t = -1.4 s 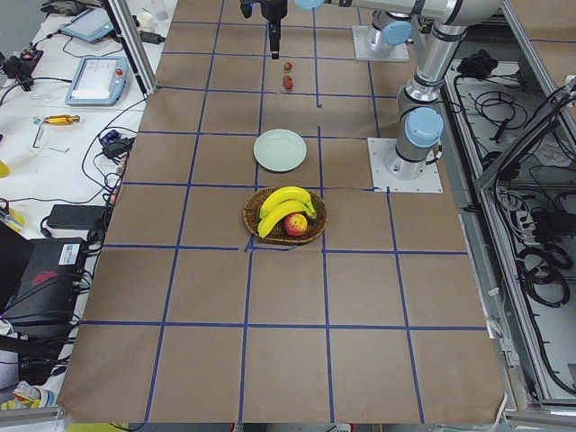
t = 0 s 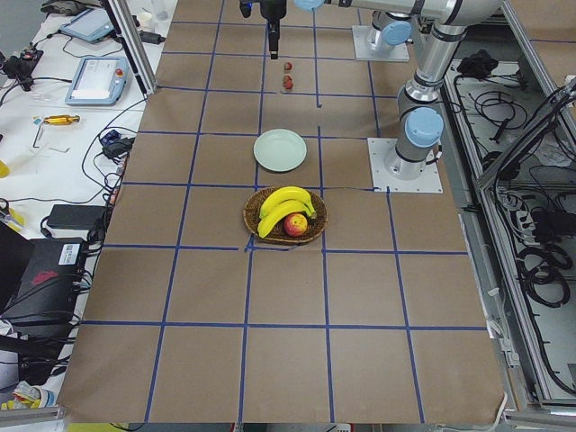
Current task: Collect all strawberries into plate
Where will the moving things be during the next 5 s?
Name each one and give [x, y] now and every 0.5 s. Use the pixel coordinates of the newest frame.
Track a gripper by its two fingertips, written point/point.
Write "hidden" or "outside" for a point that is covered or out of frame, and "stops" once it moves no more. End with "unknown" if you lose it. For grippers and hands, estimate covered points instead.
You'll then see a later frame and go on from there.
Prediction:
red strawberry: [288, 67] [288, 67] [288, 67] [288, 67] [288, 67] [287, 66] [286, 65] [284, 64] [284, 69] [284, 82] [284, 94]
robot's right gripper: outside outside outside [280, 38]/[279, 26] [291, 68]/[289, 56] [290, 70]/[287, 59] [290, 71]/[288, 63] [289, 70]/[288, 66] [278, 69]/[278, 65] [289, 92]/[288, 88] [289, 98]/[288, 93]

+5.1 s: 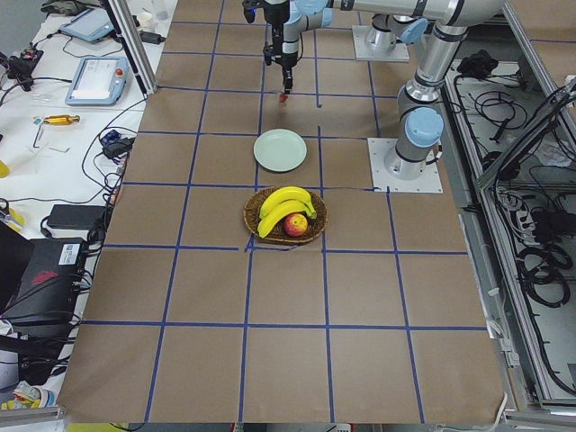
red strawberry: hidden hidden hidden [287, 79] [287, 79] [285, 78] [278, 76] [272, 75] [278, 85] [285, 96] [291, 106]
robot's right gripper: [287, 95]/[286, 87] [283, 78]/[282, 63] [284, 83]/[285, 69] [282, 86]/[287, 72] [284, 84]/[295, 72] [287, 84]/[295, 76] [283, 80]/[287, 77] [274, 81]/[277, 78] [290, 104]/[292, 100] [290, 104]/[294, 94] [288, 86]/[291, 72]

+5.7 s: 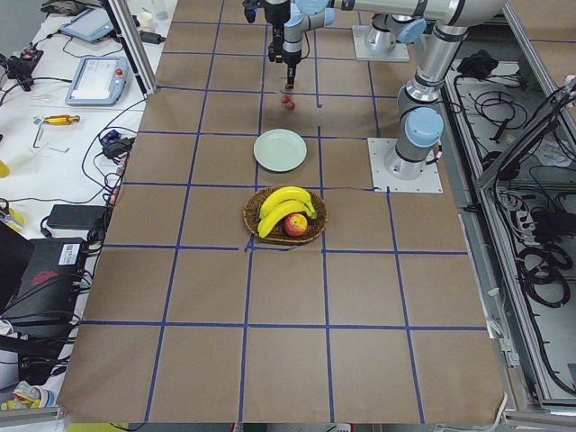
red strawberry: [289, 85] [284, 83] [281, 87] [281, 100] [281, 113] stops
robot's left gripper: [279, 64]/[279, 47] [279, 64]/[279, 46] [279, 64]/[279, 46] [279, 64]/[279, 46] [279, 64]/[279, 46] [279, 64]/[279, 47] [279, 65]/[279, 48] [280, 68]/[280, 51] [279, 80]/[279, 63] [284, 108]/[283, 92] [280, 120]/[279, 106]
robot's right gripper: [291, 90]/[293, 79] [289, 89]/[290, 85] [279, 83]/[280, 79] [282, 101]/[283, 97] [283, 110]/[284, 104] [277, 66]/[277, 55] [278, 11]/outside outside outside stops

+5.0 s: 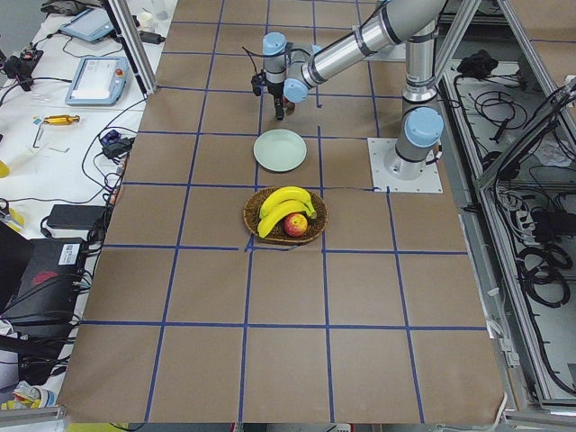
red strawberry: [291, 106] [291, 106] hidden hidden hidden hidden hidden [291, 106] [291, 106] [287, 114] [280, 124]
red strawberry: [280, 114] [280, 114] [284, 121] [290, 133] [296, 145] [297, 148] stops
robot's left gripper: [280, 120]/[279, 106] [280, 121]/[279, 111] [278, 118]/[277, 112] [277, 133]/[277, 127] [282, 144]/[282, 134] [287, 124]/[278, 111] [295, 106]/[276, 100] [300, 106]/[280, 103] [298, 109]/[282, 107] [288, 107]/[281, 105] [273, 115]/[266, 112]

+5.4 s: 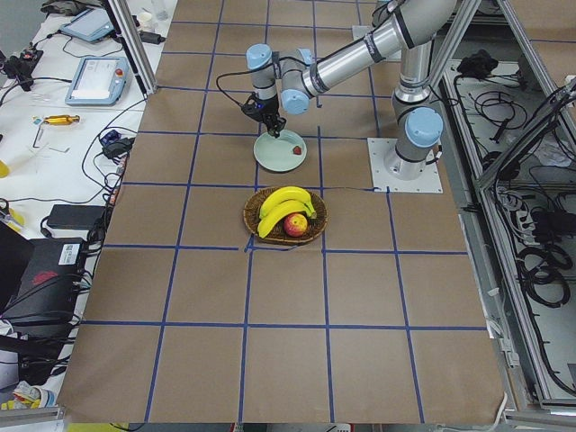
red strawberry: hidden hidden [285, 99] [285, 98] [285, 98] [281, 102] [279, 124] [280, 148] [281, 160] stops
robot's left gripper: [277, 138]/[271, 135] [281, 133]/[265, 123] [285, 103]/[271, 92] [291, 102]/[279, 92] [290, 105]/[283, 99] [282, 105]/[278, 101] [277, 133]/[274, 128] [282, 147]/[277, 137] [271, 99]/[268, 84] [273, 55]/[273, 38] [275, 53]/[277, 36]

